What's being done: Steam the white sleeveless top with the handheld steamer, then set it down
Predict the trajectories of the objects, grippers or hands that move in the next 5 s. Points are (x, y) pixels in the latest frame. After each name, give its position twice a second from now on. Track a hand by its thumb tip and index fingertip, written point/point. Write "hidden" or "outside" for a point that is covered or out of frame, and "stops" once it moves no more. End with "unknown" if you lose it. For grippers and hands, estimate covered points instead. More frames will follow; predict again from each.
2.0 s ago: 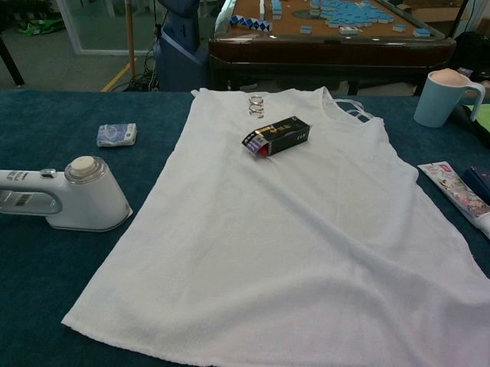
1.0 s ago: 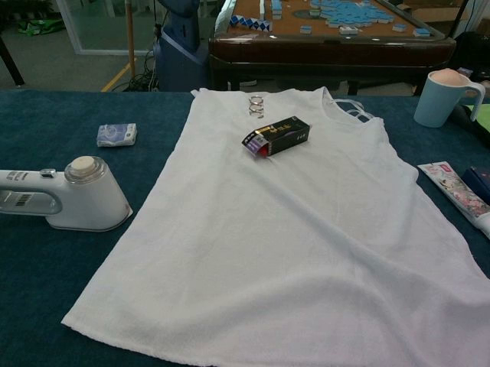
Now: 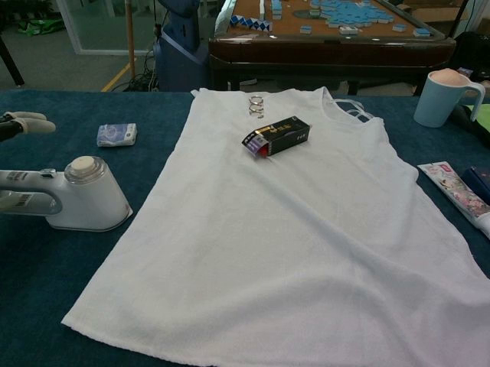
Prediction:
white handheld steamer: (67, 196) (67, 196) (67, 196) (74, 190) (81, 186) (85, 186) (83, 185) (83, 169) (120, 159) (180, 166) (208, 173)
left robot hand: (8, 203)/(55, 128) (29, 207)/(76, 140) (41, 201)/(80, 138) (53, 193)/(79, 151) (62, 189)/(77, 163) (65, 187)/(74, 168) (64, 183)/(72, 167) (63, 168)/(71, 152) (98, 159)/(107, 141) (159, 163)/(166, 143) (190, 172)/(194, 151)
right robot hand: outside outside outside outside outside outside outside outside (488, 214)/(480, 164) (486, 245)/(434, 200) (470, 264)/(402, 227)

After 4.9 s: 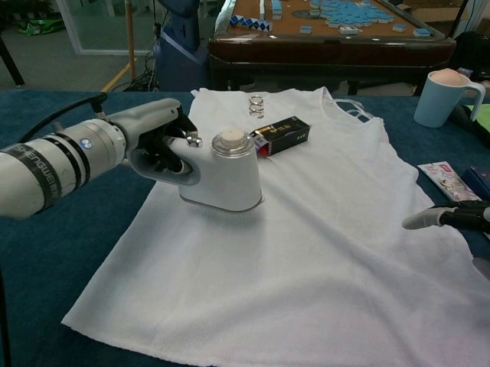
white handheld steamer: (206, 169) (217, 190) (223, 190) (226, 187) (217, 198) (214, 198) (214, 183) (214, 195) (215, 194) (201, 172) (208, 178)
left robot hand: (188, 169)/(191, 148) (198, 187)/(202, 166) (205, 188)/(208, 167) (210, 186)/(213, 165) (200, 196)/(204, 175) (195, 195)/(201, 173) (195, 180)/(202, 159) (196, 192)/(203, 170) (197, 190)/(204, 167) (185, 168)/(190, 147) (191, 175)/(197, 154)
right robot hand: (472, 261)/(403, 224) (460, 275)/(397, 237) (463, 317)/(395, 244) (466, 324)/(398, 247) (474, 337)/(399, 249) (479, 344)/(400, 250) (475, 341)/(398, 247) (475, 345)/(396, 250) (480, 345)/(401, 249) stops

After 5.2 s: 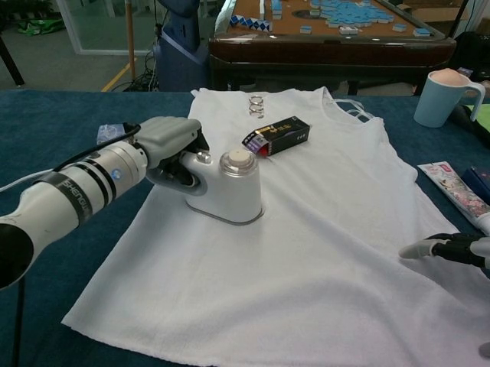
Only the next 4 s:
white handheld steamer: (213, 184) (224, 191) (187, 176) (154, 154) (94, 144) (77, 159) (73, 174) (61, 180) (58, 181)
left robot hand: (195, 181)/(202, 160) (207, 189)/(212, 168) (171, 174)/(176, 154) (137, 156)/(143, 135) (78, 149)/(85, 129) (56, 161)/(67, 140) (45, 175)/(64, 141) (28, 185)/(58, 123) outside
right robot hand: (479, 349)/(399, 254) (480, 351)/(400, 254) (474, 351)/(395, 256) (473, 348)/(394, 253) (470, 335)/(389, 237) (468, 317)/(389, 216) (472, 300)/(395, 198) (475, 283)/(401, 181) (487, 242)/(444, 143)

